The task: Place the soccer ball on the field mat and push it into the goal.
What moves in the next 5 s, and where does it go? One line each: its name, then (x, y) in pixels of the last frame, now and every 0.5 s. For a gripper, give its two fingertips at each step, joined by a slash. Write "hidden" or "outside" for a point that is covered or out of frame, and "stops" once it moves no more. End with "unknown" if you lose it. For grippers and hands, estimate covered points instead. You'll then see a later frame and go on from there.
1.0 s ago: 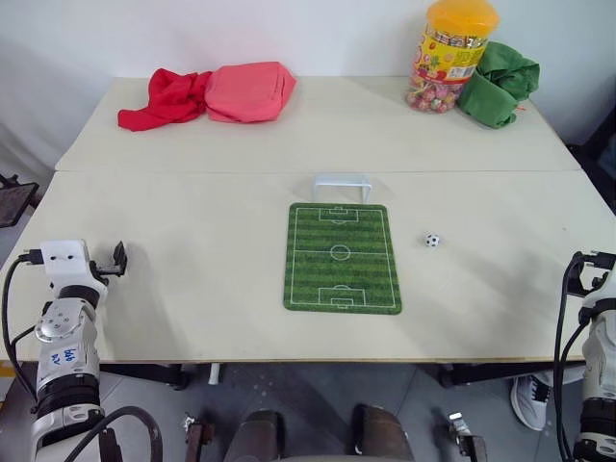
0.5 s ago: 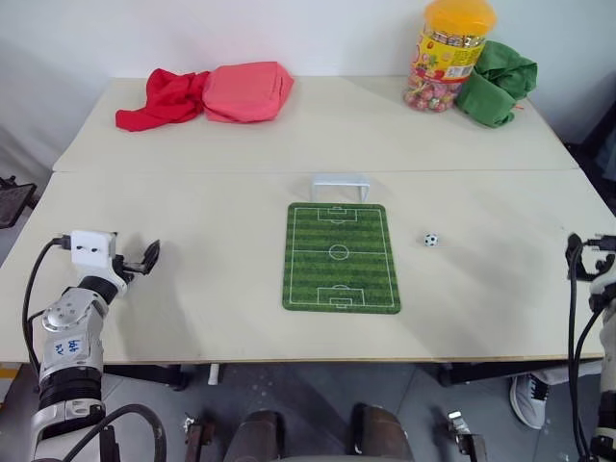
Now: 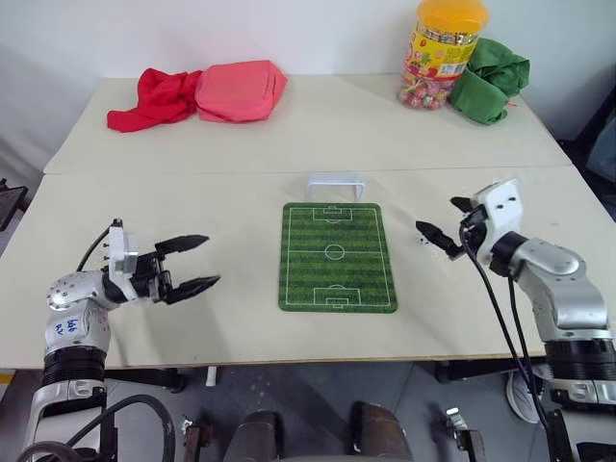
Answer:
small soccer ball: (424, 238) (424, 237) (421, 239) (358, 256) (324, 295) (330, 297) (329, 295) (329, 294) hidden hidden hidden
left gripper: (209, 238)/(220, 277) (202, 267)/(209, 308) (199, 262)/(207, 303) (212, 269)/(218, 312) (207, 284)/(212, 327) (207, 286)/(213, 329) (207, 282)/(213, 325) (209, 276)/(215, 318) (211, 272)/(217, 313) (212, 267)/(219, 309) (212, 263)/(218, 304)
right gripper: (450, 199)/(416, 223) (425, 222)/(398, 244) (416, 232)/(406, 241) (351, 249)/(346, 263) (315, 289)/(314, 305) (322, 290)/(320, 306) (320, 287)/(318, 307) (320, 284)/(318, 301) (326, 271)/(324, 276) (338, 231)/(336, 235) (352, 209)/(350, 214)

